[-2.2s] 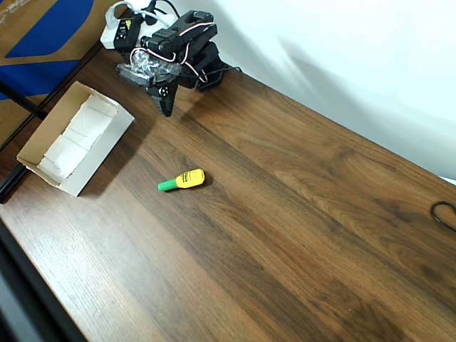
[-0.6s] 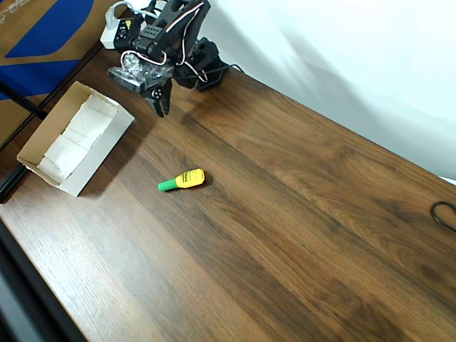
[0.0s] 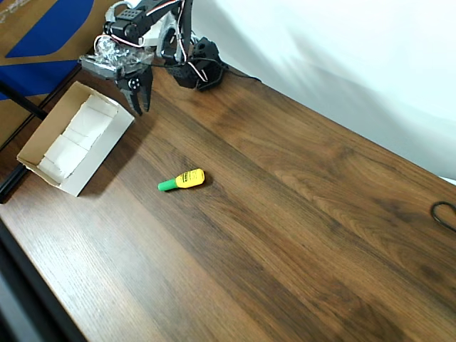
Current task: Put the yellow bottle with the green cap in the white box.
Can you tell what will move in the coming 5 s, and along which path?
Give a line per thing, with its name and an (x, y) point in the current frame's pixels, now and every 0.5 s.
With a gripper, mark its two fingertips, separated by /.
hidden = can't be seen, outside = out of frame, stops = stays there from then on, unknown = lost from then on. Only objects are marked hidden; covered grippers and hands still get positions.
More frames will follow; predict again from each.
black robot gripper: (140, 115)/(147, 111) (162, 132)/(166, 125) (172, 148)/(175, 137) (166, 163)/(170, 150) (177, 180)/(181, 164) (195, 181)/(193, 160) (195, 177)/(190, 160) (196, 179)/(193, 160) (169, 163)/(175, 156) (167, 160)/(175, 156) (172, 160)/(180, 157)

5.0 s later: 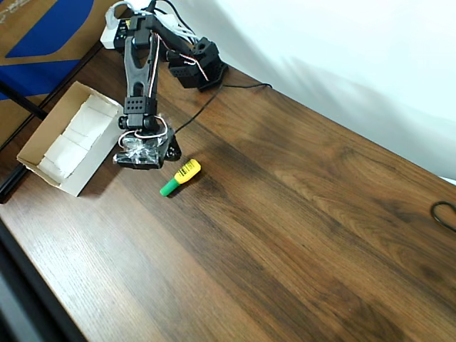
yellow bottle with green cap: (182, 177) (182, 177) (182, 179) (183, 182) (184, 184) (184, 185) (184, 185) (184, 187) (183, 189) (182, 192) (182, 193)
black robot gripper: (172, 160)/(180, 157) (180, 161)/(188, 160) (182, 165)/(190, 165) (183, 169)/(192, 169) (184, 174)/(193, 174) (182, 176)/(191, 174) (186, 177)/(195, 175) (189, 178)/(197, 176) (184, 183)/(193, 179) (173, 188)/(185, 180) (166, 192)/(177, 179)

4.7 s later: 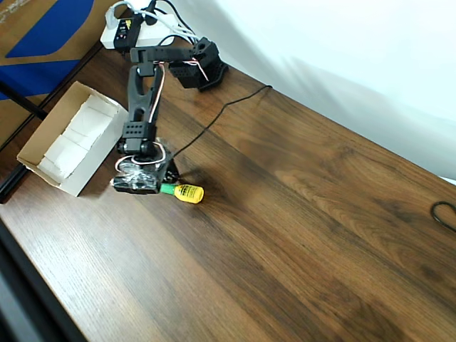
yellow bottle with green cap: (182, 192) (182, 195) (182, 197) (182, 197) (182, 197) (182, 197) (182, 197) (182, 196) (182, 187) (180, 178) (165, 164)
black robot gripper: (165, 190)/(180, 180) (167, 194)/(175, 178) (168, 197)/(172, 177) (169, 192)/(173, 172) (177, 186)/(177, 166) (177, 190)/(177, 169) (180, 199)/(180, 178) (179, 202)/(179, 181) (184, 197)/(183, 179) (184, 188)/(183, 175) (169, 174)/(169, 162)

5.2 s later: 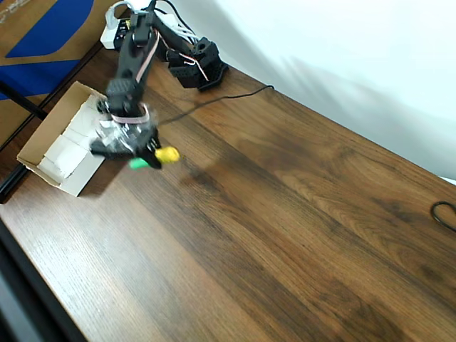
yellow bottle with green cap: (156, 157) (113, 132) (87, 110) (78, 106) (66, 122) (67, 129) (81, 138) stops
black robot gripper: (160, 168)/(160, 154) (111, 142)/(119, 130) (80, 117)/(95, 111) (71, 111)/(86, 110) (59, 126)/(74, 124) (58, 130)/(73, 128) (60, 126)/(74, 124) (83, 112)/(87, 112) (113, 113)/(116, 113) (140, 124)/(143, 123) (150, 119)/(153, 118)

